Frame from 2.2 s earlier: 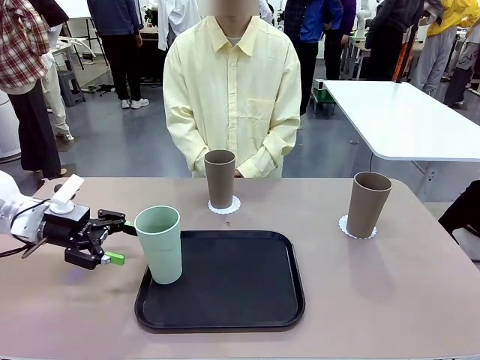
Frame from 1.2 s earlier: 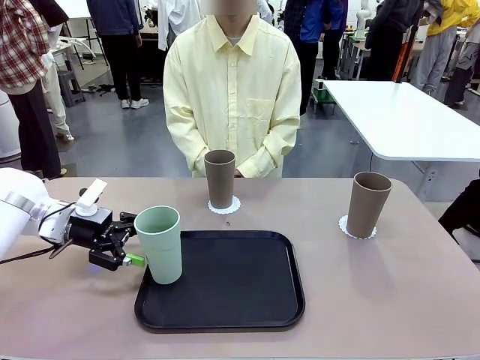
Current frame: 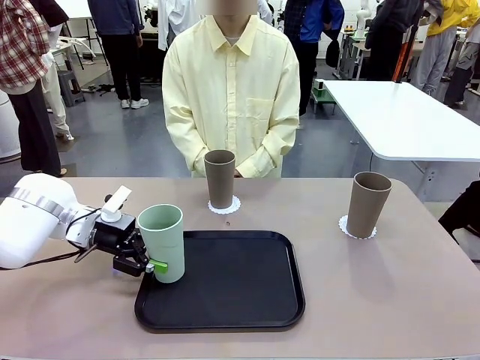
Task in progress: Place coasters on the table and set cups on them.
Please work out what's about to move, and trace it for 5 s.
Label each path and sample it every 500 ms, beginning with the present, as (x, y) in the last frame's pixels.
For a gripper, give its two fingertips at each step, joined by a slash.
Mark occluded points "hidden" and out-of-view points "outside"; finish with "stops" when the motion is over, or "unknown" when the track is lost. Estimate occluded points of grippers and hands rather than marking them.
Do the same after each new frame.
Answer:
light green cup: (163, 242) (154, 220) (139, 181) (115, 167) (71, 169) (37, 169) (37, 165) (38, 166) (47, 184) (53, 195) (57, 202)
robot's left gripper: (177, 261)/(180, 256) (164, 256)/(177, 233) (144, 195)/(154, 177) (141, 192)/(151, 175) (80, 193)/(88, 175) (49, 190)/(55, 174) (54, 184)/(58, 169) (54, 186)/(57, 170) (62, 204)/(68, 189) (65, 215)/(72, 199) (69, 220)/(76, 204)

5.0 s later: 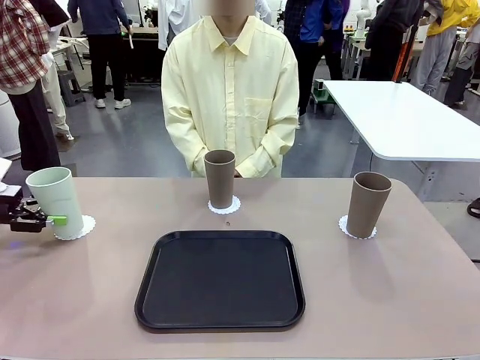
robot's left gripper: (69, 220)/(76, 204) (72, 219)/(79, 203) (72, 222)/(80, 204) (71, 223)/(80, 204) (65, 229)/(74, 210) (41, 227)/(51, 207) outside/(8, 176) outside (2, 187)/(2, 171) (0, 186)/(0, 171) outside

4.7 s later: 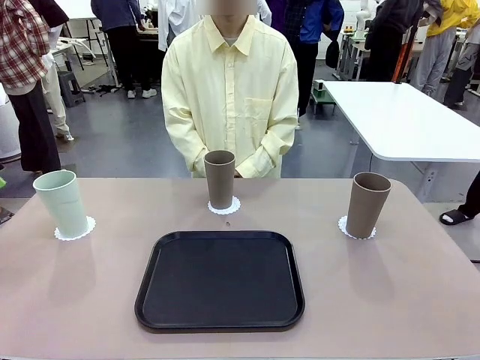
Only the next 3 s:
robot's left gripper: (0, 186)/(1, 171) outside outside outside outside outside outside

